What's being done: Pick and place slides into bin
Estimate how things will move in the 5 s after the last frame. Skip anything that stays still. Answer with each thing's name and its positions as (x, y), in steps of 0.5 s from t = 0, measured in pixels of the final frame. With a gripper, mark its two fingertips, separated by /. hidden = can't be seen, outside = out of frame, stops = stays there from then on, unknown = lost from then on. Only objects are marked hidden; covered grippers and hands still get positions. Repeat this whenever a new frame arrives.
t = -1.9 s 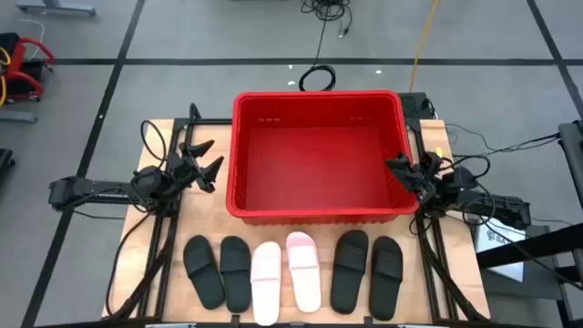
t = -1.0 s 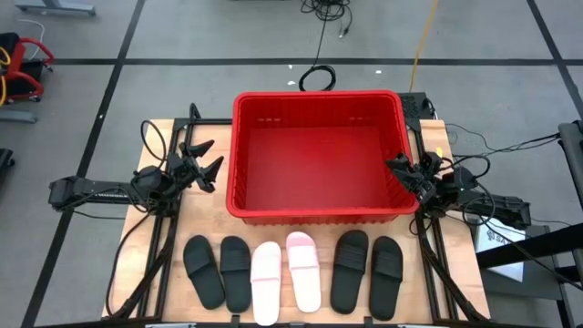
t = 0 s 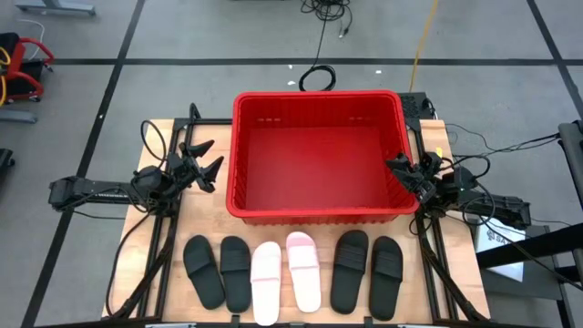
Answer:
right gripper: (385, 161)/(393, 170) (385, 161)/(393, 170) (385, 161)/(393, 170) (385, 161)/(393, 170) (385, 161)/(393, 170) (385, 161)/(393, 170) (385, 161)/(393, 170) (385, 161)/(393, 170) (385, 161)/(393, 170) (387, 156)/(392, 165) (392, 149)/(395, 159)

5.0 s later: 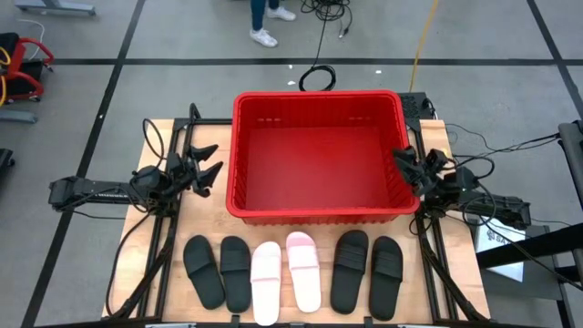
left gripper: (218, 146)/(223, 162) (222, 156)/(221, 176) (219, 155)/(213, 172) (215, 163)/(205, 181) (217, 170)/(202, 190) stops
right gripper: (392, 149)/(395, 159) (394, 155)/(400, 165) (396, 167)/(404, 181) (392, 180)/(402, 198) (381, 198)/(391, 218) (376, 206)/(381, 227) (381, 218)/(383, 239) (392, 235)/(394, 258) (397, 249)/(398, 273) (408, 244)/(407, 269) (433, 233)/(433, 260)

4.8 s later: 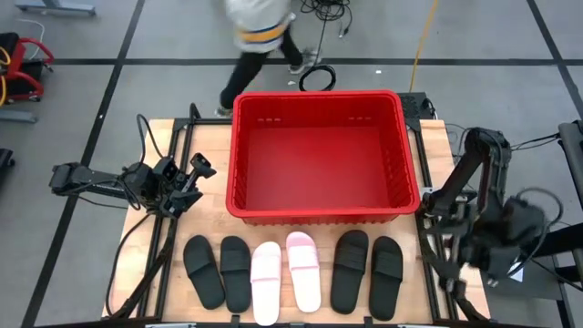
right gripper: (426, 231)/(425, 256) (444, 238)/(444, 266) (462, 245)/(463, 276) (412, 229)/(419, 257) (345, 209)/(359, 231) (352, 224)/(367, 242) (356, 248)/(372, 261) (369, 256)/(388, 261) (376, 256)/(396, 259) (374, 263)/(394, 265) (373, 264)/(394, 265)

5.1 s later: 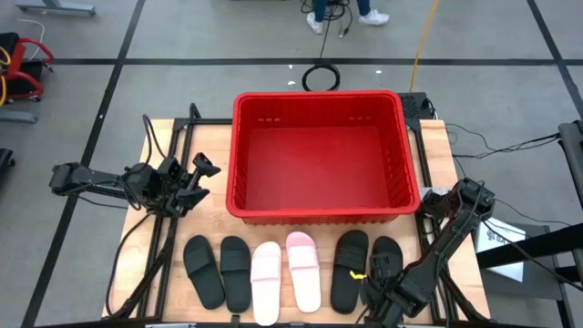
black slide sandal: (386, 278) (386, 278) (385, 275) (388, 271) (389, 270) (388, 272) (387, 283) (385, 295) (380, 286) (374, 266) (372, 228)
right gripper: (373, 263)/(394, 265) (376, 259)/(394, 262) (379, 258)/(388, 261) (380, 257)/(386, 260) (381, 257)/(386, 260) (380, 258)/(385, 261) (378, 269)/(383, 272) (376, 282)/(381, 285) (371, 272)/(375, 276) (365, 253)/(370, 257) (363, 215)/(367, 219)

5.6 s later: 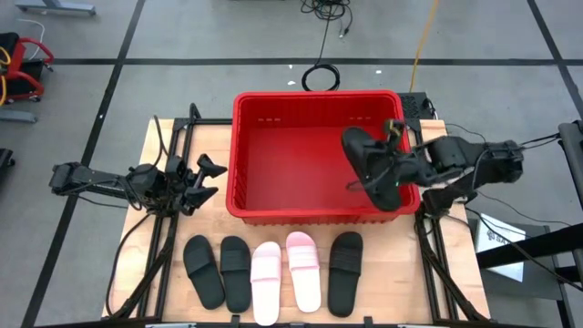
black slide sandal: (372, 169) (368, 141) (368, 138) (371, 143) (369, 142) (369, 148) (373, 149) (373, 149) (371, 152) stops
left gripper: (227, 169)/(218, 189) (226, 161)/(220, 180) (222, 150)/(219, 169) (220, 144)/(219, 163) stops
right gripper: (363, 158)/(366, 162) (363, 135)/(366, 138) (363, 134)/(367, 137) (366, 139)/(371, 142) (365, 138)/(369, 141) (364, 144)/(369, 147) (368, 145)/(373, 148) (366, 144)/(374, 152) (363, 144)/(373, 159) (363, 146)/(371, 164) (363, 148)/(371, 166)

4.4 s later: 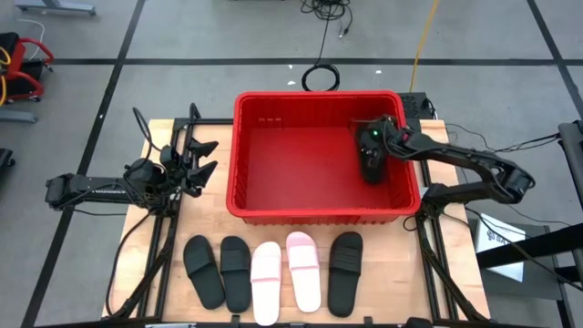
left gripper: (219, 142)/(217, 161) (219, 142)/(217, 161) (219, 142)/(217, 161) (220, 143)/(219, 162) (222, 144)/(222, 164) (224, 146)/(224, 165) (225, 154)/(221, 173) (225, 162)/(218, 181) (226, 169)/(215, 188) stops
right gripper: (363, 146)/(371, 164) (363, 147)/(371, 166) (363, 146)/(369, 164) (355, 159)/(361, 175) (346, 175)/(352, 190) (336, 191)/(343, 204) (344, 215)/(349, 231) (352, 239)/(355, 257) (357, 258)/(358, 279) (347, 258)/(347, 279) (339, 259)/(339, 280)

